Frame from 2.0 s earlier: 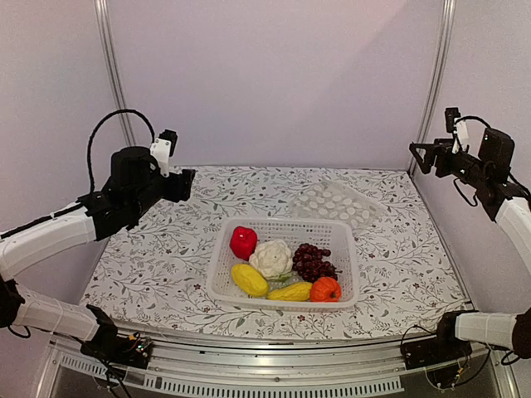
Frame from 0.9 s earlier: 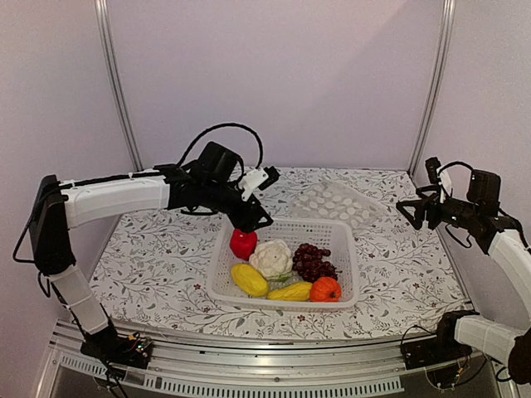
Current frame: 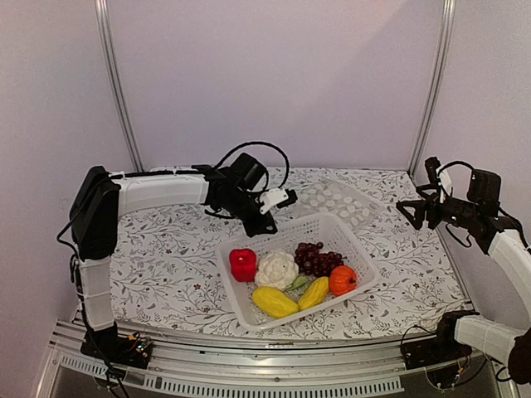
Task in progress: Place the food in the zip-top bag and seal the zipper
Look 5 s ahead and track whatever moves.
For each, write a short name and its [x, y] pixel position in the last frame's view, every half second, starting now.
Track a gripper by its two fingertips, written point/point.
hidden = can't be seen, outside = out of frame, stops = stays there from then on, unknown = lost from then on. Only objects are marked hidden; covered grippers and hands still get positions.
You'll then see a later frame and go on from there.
white plastic basket: [296, 271] [250, 281] [247, 232] [250, 225] stops
clear dotted zip-top bag: [337, 206] [337, 206] [339, 206] [339, 206] [339, 206] [335, 206] [340, 201] [364, 181] [361, 185] [336, 206] [322, 215]
small orange pumpkin: [343, 281] [298, 277] [279, 213] [277, 204] [277, 204] [277, 204] [277, 204] [277, 204] [277, 204] hidden hidden
red bell pepper: [242, 265] [198, 288] [215, 255] [221, 248] stops
white cauliflower: [278, 271] [236, 287] [241, 244] [244, 237] stops
bunch of dark red grapes: [317, 260] [267, 264] [248, 218] [248, 212] [248, 211] [248, 211] [248, 211] [248, 211] hidden hidden hidden
smooth yellow squash: [275, 302] [227, 324] [259, 265] [265, 253] stops
yellow corn cob: [314, 294] [269, 308] [275, 244] [275, 230] stops
robot's left gripper: [274, 230]/[275, 232] [217, 243]/[219, 245] [204, 220]/[207, 220] [199, 212]/[215, 209] [207, 218]/[226, 220] [230, 215]/[246, 221] [242, 218]/[257, 224] [259, 209]/[277, 212] [282, 203]/[299, 199] [296, 206]/[312, 199] [288, 210]/[303, 203]
robot's right gripper: [398, 204]/[417, 190] [396, 207]/[415, 195] [394, 184]/[409, 179] [381, 192]/[393, 191] [378, 199]/[389, 200] [377, 205]/[382, 205] [386, 197]/[386, 197] [408, 151]/[408, 151] [365, 205]/[365, 205] [346, 225]/[346, 225] [333, 234]/[333, 234]

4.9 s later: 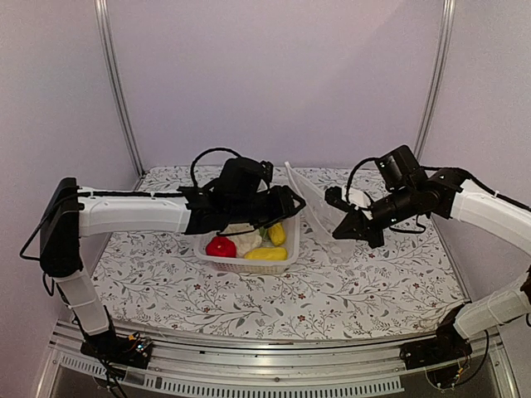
clear dotted zip-top bag: [323, 216] [320, 213] [317, 216] [318, 218] [321, 218] [319, 216] [315, 210] [314, 205] [316, 200] stops
robot's left gripper: [289, 212]/[305, 204] [281, 217]/[296, 208] [282, 214]/[299, 205] [290, 213]/[292, 212] [298, 211]/[298, 211] [297, 210]/[297, 210] [295, 203]/[295, 203] [295, 200]/[295, 200] [296, 205]/[296, 205] [300, 200]/[301, 200] [301, 199]/[302, 198]
robot's right gripper: [335, 236]/[335, 236] [329, 234]/[329, 233] [319, 236]/[319, 235] [316, 228]/[319, 212] [306, 210]/[315, 197] [320, 189]/[320, 189] [307, 186]/[317, 176] [303, 199]/[312, 190] [318, 183]/[318, 183] [310, 184]/[316, 177] [311, 193]/[317, 186]

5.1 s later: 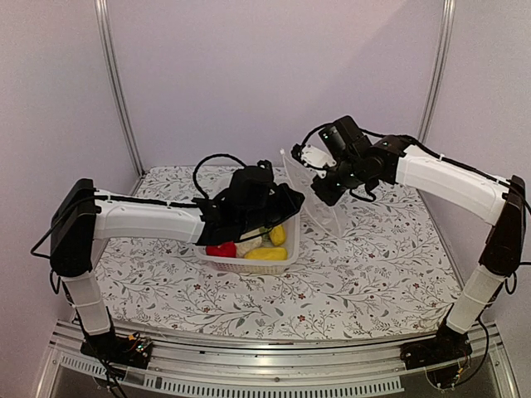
clear dotted zip-top bag: [316, 198] [336, 180] [355, 188] [347, 199] stops
small orange pumpkin: hidden [277, 204] [277, 204] [277, 204] [277, 204] [277, 204] [278, 205] [277, 205] [278, 204] [275, 199] [279, 191]
robot's left gripper: [300, 199]/[303, 197] [253, 180]/[275, 176] [219, 204]/[250, 210] [214, 185]/[245, 197] [244, 175]/[270, 181] [260, 198]/[282, 197] [266, 201]/[284, 197] [269, 201]/[284, 199] [271, 200]/[286, 198] [268, 203]/[280, 202] [270, 185]/[283, 185]
robot's right gripper: [316, 189]/[318, 187] [366, 159]/[366, 159] [354, 185]/[354, 185] [346, 202]/[346, 202] [346, 205]/[347, 205] stops

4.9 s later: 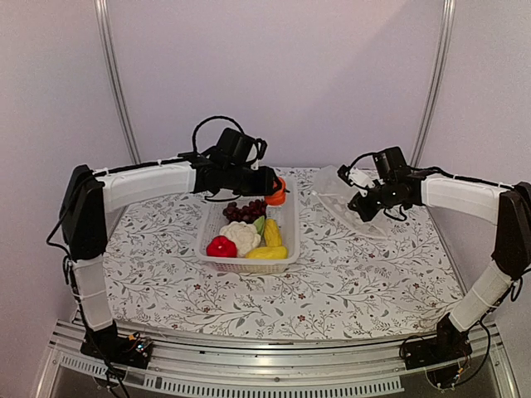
clear dotted zip-top bag: [348, 202] [348, 199] [348, 197] [348, 201] [348, 208] [354, 208] [355, 202] [355, 203] [356, 205] [357, 208] [357, 210]
small orange pumpkin: [275, 192] [298, 189] [340, 210] [346, 210] [338, 208] [360, 218] [368, 219] stops
robot's left gripper: [267, 188]/[280, 188] [287, 186]/[300, 188] [336, 207]/[347, 211] [343, 209]/[353, 209] [324, 206]/[334, 201] [326, 195]/[343, 189] [323, 202]/[339, 203] [275, 211]/[296, 217] [225, 228]/[251, 235] [217, 239]/[244, 247] [212, 241]/[240, 251]
robot's right gripper: [349, 207]/[350, 207] [348, 194]/[349, 194] [348, 187]/[348, 186] [348, 195]/[348, 195] [349, 196]/[350, 196] [354, 195]/[354, 195] [354, 189]/[355, 189] [353, 190]/[354, 190] [357, 191]/[357, 191] [357, 195]/[358, 195] [358, 196]/[359, 195]

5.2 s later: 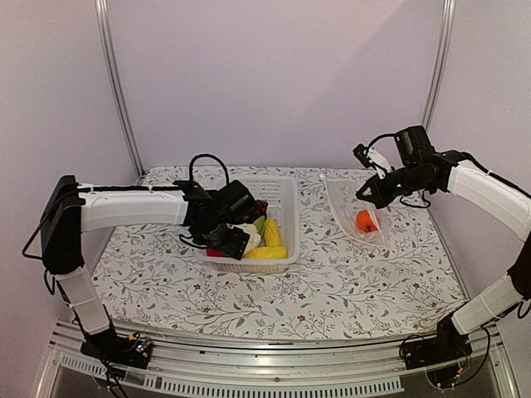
clear dotted zip-top bag: [357, 210] [357, 210] [354, 206] [353, 202] [353, 201] [353, 201] [349, 203] [353, 197] [362, 185] [373, 183] [368, 203]
small orange pumpkin: [368, 221] [368, 221] [365, 221] [358, 221] [358, 221] [358, 221] [356, 223] hidden hidden [375, 198] [371, 209]
red bell pepper: [222, 248] [222, 248] [228, 231] [279, 213] [337, 201] [352, 201] [344, 205] hidden [363, 209] [379, 206] [376, 224]
robot's left gripper: [212, 242]/[240, 252] [214, 242]/[235, 249] [217, 217]/[238, 224] [262, 201]/[283, 208] [323, 193]/[341, 200] [344, 194]/[363, 202] [329, 197]/[350, 204] [329, 187]/[359, 199] [312, 168]/[347, 183] [244, 221]/[274, 229] [219, 228]/[244, 225]
robot's right gripper: [358, 196]/[358, 195] [358, 196]/[358, 196] [359, 190]/[359, 189] [361, 187]/[361, 187] [359, 186]/[359, 186] [358, 187]/[358, 187] [359, 186]/[359, 186] [359, 187]/[359, 187] [379, 144]/[379, 144] [391, 148]/[391, 148] [377, 184]/[377, 184]

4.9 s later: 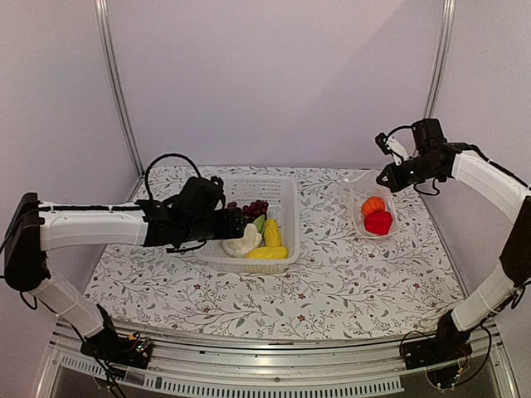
white plastic basket: [250, 225] [250, 225] [250, 225] [254, 223] [262, 220] stops
clear dotted zip-top bag: [369, 203] [363, 203] [362, 204] [361, 204] [361, 205] [362, 203] [367, 189] [374, 176] [369, 188] [364, 202] [360, 212]
small orange pumpkin: [373, 207] [363, 216] [362, 216] [362, 216] [362, 216] [363, 214] [367, 202] [373, 189] hidden hidden hidden
red bell pepper: [377, 223] [370, 227] [368, 228] [368, 228] [368, 229] [368, 227] [373, 213] [378, 200] [374, 211] [369, 222] [366, 231]
white cauliflower: [242, 238] [242, 238] [243, 238] [250, 236] [261, 233] [263, 231] [275, 221] [290, 214] [314, 215] [337, 216] [353, 218]
bunch of dark red grapes: [245, 212] [245, 212] [245, 212] [250, 211] [257, 208] [259, 207] hidden hidden hidden hidden hidden
smooth yellow squash: [266, 254] [266, 254] [266, 254] [271, 252] [279, 248] stops
yellow corn cob: [272, 234] [272, 234] [272, 234] [276, 232] [287, 229] stops
robot's left gripper: [219, 225]/[246, 223] [228, 228]/[245, 226] [222, 231]/[243, 229] [230, 236]/[255, 232] [244, 231]/[264, 227] [243, 226]/[258, 223] [236, 207]/[252, 207] [268, 208]/[282, 212] [296, 211]/[309, 216] [329, 208]/[340, 212] [336, 214]/[347, 217]
robot's right gripper: [378, 181]/[378, 180] [379, 176]/[379, 176] [378, 176]/[378, 176] [376, 176]/[377, 176] [376, 177]/[377, 177] [377, 177]/[377, 177] [379, 178]/[379, 178] [392, 150]/[393, 149] [367, 182]/[367, 182] [359, 185]/[360, 185] [359, 186]/[359, 186]

